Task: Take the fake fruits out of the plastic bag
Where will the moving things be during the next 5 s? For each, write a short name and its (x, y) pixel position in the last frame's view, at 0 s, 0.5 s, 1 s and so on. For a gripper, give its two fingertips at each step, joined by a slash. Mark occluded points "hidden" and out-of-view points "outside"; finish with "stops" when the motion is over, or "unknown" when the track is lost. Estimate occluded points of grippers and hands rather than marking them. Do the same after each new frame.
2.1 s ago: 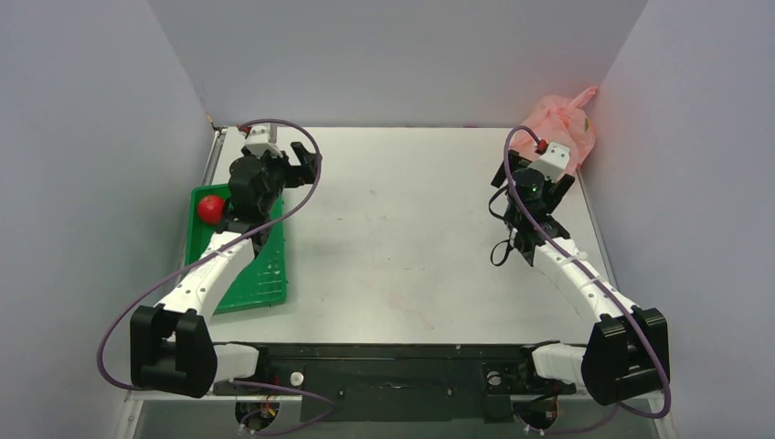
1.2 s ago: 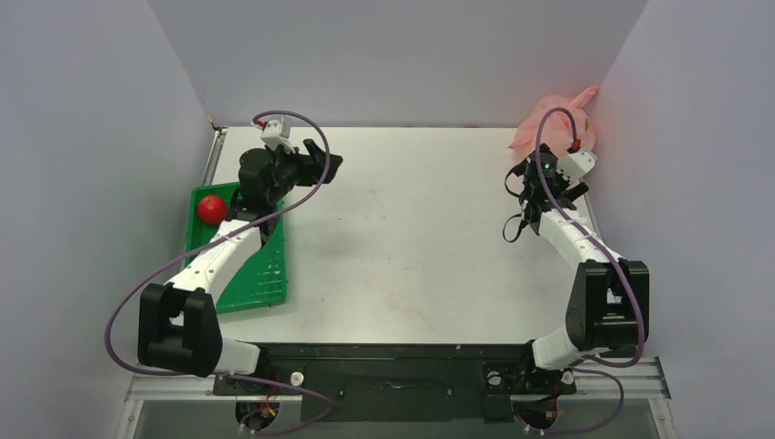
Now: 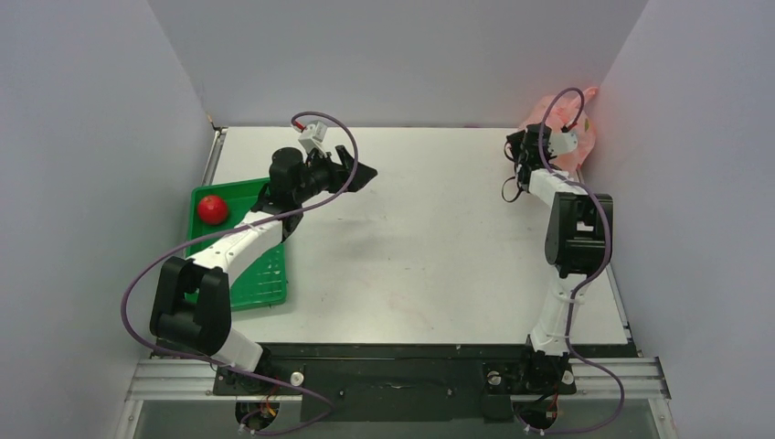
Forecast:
pink plastic bag: (558, 132) (537, 148) (476, 185) (467, 192) (471, 192) (477, 192) (484, 196) (482, 200) (480, 204) (480, 207) (486, 210)
robot's left gripper: (356, 171)/(376, 171) (356, 172)/(377, 171) (359, 174)/(380, 174) (375, 186)/(396, 190) (408, 201)/(430, 210) (442, 179)/(466, 188) (463, 189)/(465, 190) (472, 202)/(473, 202) (472, 210)/(473, 210) (474, 214)/(476, 215) (472, 219)/(473, 220)
robot's right gripper: (515, 136)/(520, 150) (505, 171)/(506, 173) (436, 226)/(437, 228) (439, 245)/(440, 245) (486, 225)/(487, 226) (505, 216)/(513, 221) (523, 190)/(541, 204) (509, 186)/(527, 201) (491, 200)/(509, 212) (485, 205)/(507, 216) (485, 205)/(507, 216)

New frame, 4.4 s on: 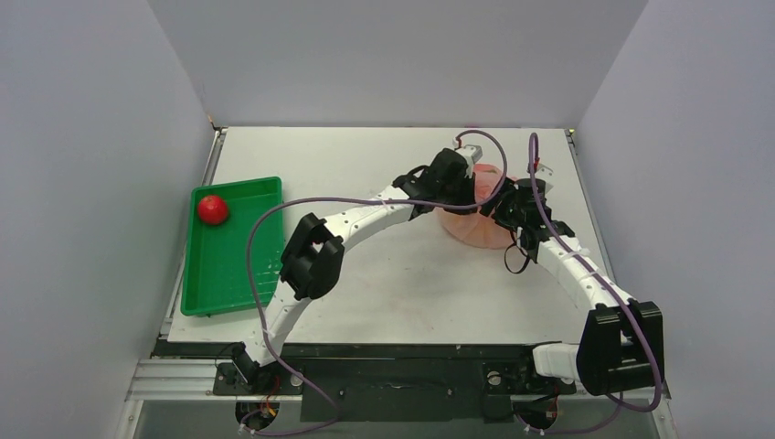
pink plastic bag: (478, 206) (485, 210) (491, 213) (498, 216) (496, 215) (492, 216) (492, 216) (487, 217) stops
robot's left gripper: (475, 210)/(477, 211) (471, 219)/(473, 220) (472, 220)/(474, 221) (461, 224)/(463, 224) (451, 208)/(461, 212) (476, 190)/(496, 199) (479, 211)/(481, 212) (462, 217)/(464, 217) (467, 211)/(469, 211) (462, 222)/(463, 223) (458, 225)/(460, 225)
robot's right gripper: (484, 205)/(506, 216) (487, 203)/(509, 214) (499, 209)/(503, 211) (526, 213)/(528, 214) (521, 208)/(522, 210) (516, 208)/(517, 209) (514, 208)/(516, 210) (524, 216)/(526, 218) (512, 205)/(529, 220) (505, 220)/(514, 229) (511, 225)/(513, 226)

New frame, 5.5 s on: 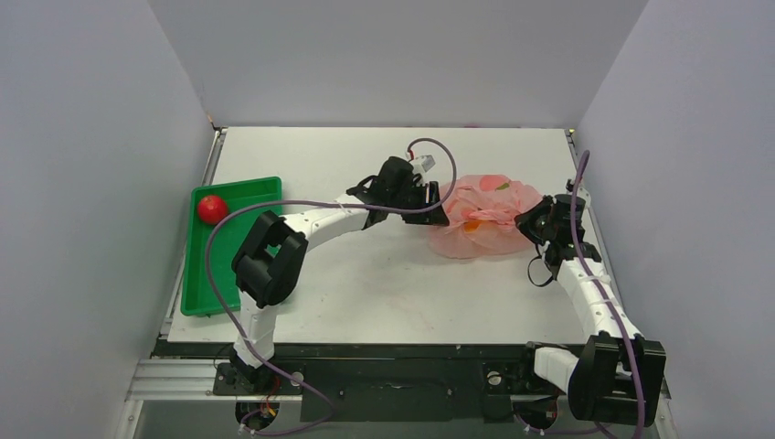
yellow-orange fake fruit: (472, 226) hidden hidden hidden (463, 212) (468, 211) (466, 216) hidden (471, 221) stops
robot's left gripper: (435, 222)/(448, 223) (458, 199)/(479, 217) (461, 211)/(471, 228) (465, 224)/(466, 225) (450, 202)/(451, 202) (456, 199)/(456, 198) (454, 206)/(455, 205) (455, 204)/(456, 203) (453, 207)/(454, 207) (450, 211)/(454, 208) (437, 191)/(459, 196)
robot's right gripper: (517, 218)/(519, 219) (511, 219)/(513, 220) (510, 219)/(512, 220) (512, 218)/(513, 219) (506, 213)/(511, 221) (490, 202)/(515, 210) (476, 213)/(511, 212) (475, 208)/(506, 205) (514, 201)/(517, 202) (541, 202)/(543, 203) (529, 201)/(531, 202)

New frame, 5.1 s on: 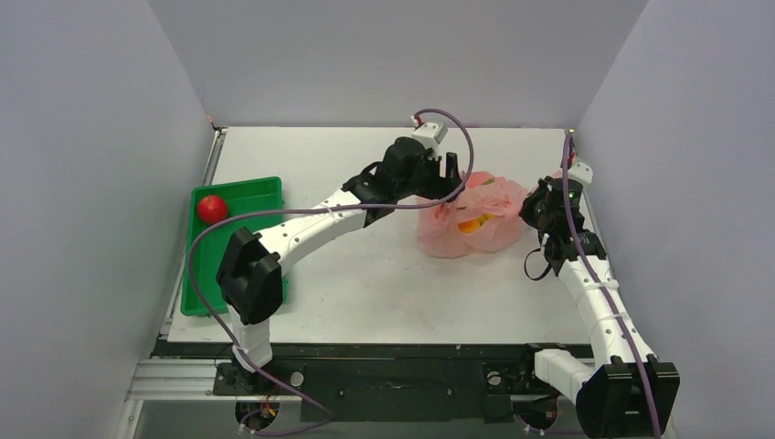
pink plastic bag: (473, 215) (492, 201) (508, 215) (501, 224) (479, 229) (477, 229) (476, 228) (476, 230) (468, 230) stops
yellow-orange fake fruit: (472, 224) (476, 204) (487, 206) (483, 208) hidden hidden hidden hidden hidden hidden hidden
robot's left gripper: (439, 180)/(463, 186) (473, 148)/(475, 148) (463, 155)/(464, 155) (449, 149)/(450, 149) (444, 134)/(445, 134) (429, 139)/(443, 139) (385, 144)/(404, 147) (462, 166)/(483, 180) (438, 195)/(439, 196) (419, 193)/(421, 193) (414, 201)/(416, 201)
robot's right gripper: (526, 200)/(528, 201) (541, 158)/(544, 159) (547, 143)/(553, 147) (528, 170)/(530, 171) (446, 217)/(454, 213) (440, 208)/(458, 201) (454, 213)/(477, 206) (503, 210)/(533, 214) (500, 212)/(527, 219) (435, 210)/(461, 211) (434, 221)/(456, 219)

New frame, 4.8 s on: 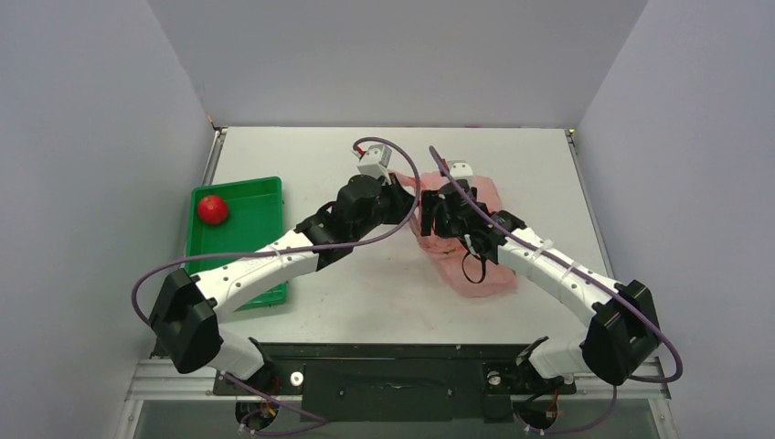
pink plastic bag: (467, 232) (472, 223) (480, 205) (483, 195) (476, 202) (472, 204) (472, 204) (471, 204) (473, 204) (477, 205) (479, 205)
robot's left gripper: (416, 200)/(418, 199) (409, 208)/(411, 208) (419, 194)/(421, 194) (455, 227)/(458, 226) (448, 243)/(462, 246) (418, 182)/(441, 187) (437, 181)/(452, 185) (445, 193)/(447, 193) (451, 199)/(452, 199) (451, 201)/(452, 201) (447, 194)/(448, 194)
robot's right gripper: (424, 222)/(451, 219) (450, 212)/(453, 212) (482, 151)/(485, 151) (483, 144)/(485, 144) (470, 180)/(500, 184) (470, 200)/(501, 213) (454, 215)/(476, 233) (456, 213)/(469, 234) (453, 215)/(463, 236) (452, 216)/(464, 238) (465, 210)/(474, 231)

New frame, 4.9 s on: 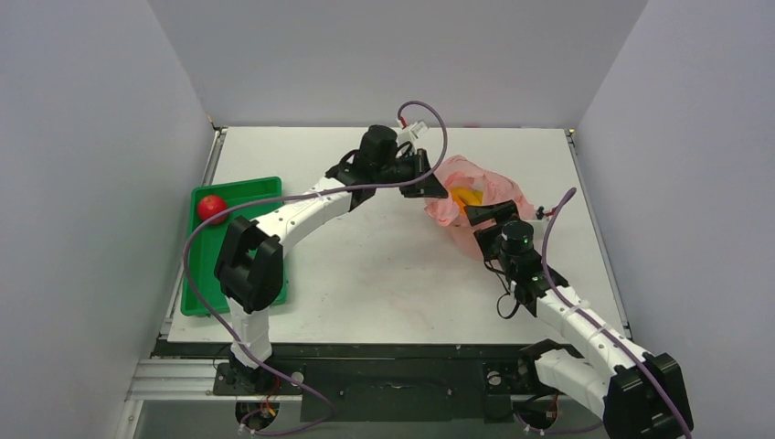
yellow-orange fake fruit: (466, 196) (460, 198) (457, 202) (461, 208) (464, 214) (463, 211) (463, 210) (464, 205) (466, 195) hidden hidden
robot's left gripper: (447, 194)/(448, 194) (432, 167)/(433, 167) (406, 175)/(413, 179) (382, 172)/(400, 176) (388, 204)/(404, 199) (396, 202)/(410, 190) (376, 206)/(389, 190) (406, 216)/(413, 201) (414, 183)/(415, 182) (404, 176)/(405, 177) (399, 166)/(401, 167)
robot's right gripper: (466, 208)/(475, 231) (477, 223)/(479, 225) (515, 235)/(517, 236) (511, 243)/(514, 244) (507, 241)/(509, 242) (503, 239)/(511, 241) (490, 237)/(522, 247) (486, 245)/(518, 258) (507, 251)/(509, 252) (506, 245)/(509, 246) (505, 268)/(507, 269)

